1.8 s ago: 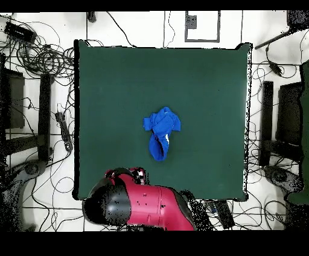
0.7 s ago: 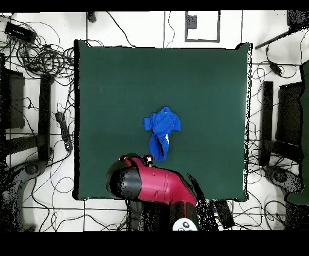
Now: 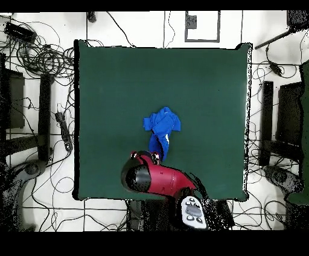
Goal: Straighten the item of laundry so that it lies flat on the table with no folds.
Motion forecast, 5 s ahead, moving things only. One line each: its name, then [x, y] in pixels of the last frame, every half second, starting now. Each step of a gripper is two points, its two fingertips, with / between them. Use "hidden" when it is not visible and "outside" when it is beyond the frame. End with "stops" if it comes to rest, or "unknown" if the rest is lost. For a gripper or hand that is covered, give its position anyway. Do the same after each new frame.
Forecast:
gripper: [148, 150]/[157, 150] [154, 152]/[163, 153] [156, 153]/[165, 155] [156, 150]/[165, 152] [153, 145]/[163, 146] [155, 134]/[166, 136] [165, 124]/[176, 125] [169, 119]/[179, 120] [166, 122]/[176, 123] [165, 122]/[175, 124] [162, 122]/[172, 124]

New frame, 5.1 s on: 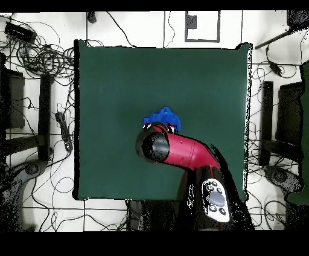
gripper: [160, 123]/[170, 124] [159, 123]/[169, 124] [159, 125]/[168, 126] [158, 128]/[167, 129] [158, 128]/[167, 129] [165, 126]/[165, 126] [167, 127]/[169, 127] [162, 128]/[172, 130] [161, 131]/[171, 132] [158, 140]/[167, 141] [156, 143]/[166, 144]

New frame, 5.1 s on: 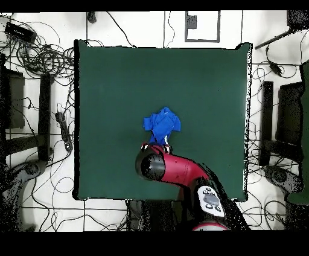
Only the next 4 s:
blue shirt: [161, 131] [161, 132] [161, 132] [161, 132] [161, 134] [168, 138] [193, 140] [202, 134] [201, 131]
gripper: [156, 143]/[165, 144] [155, 144]/[164, 145] [159, 145]/[159, 145] [159, 145]/[159, 145] [160, 145]/[160, 145] [178, 149]/[178, 149] [210, 146]/[210, 146] [215, 140]/[215, 140] [212, 137]/[212, 137]

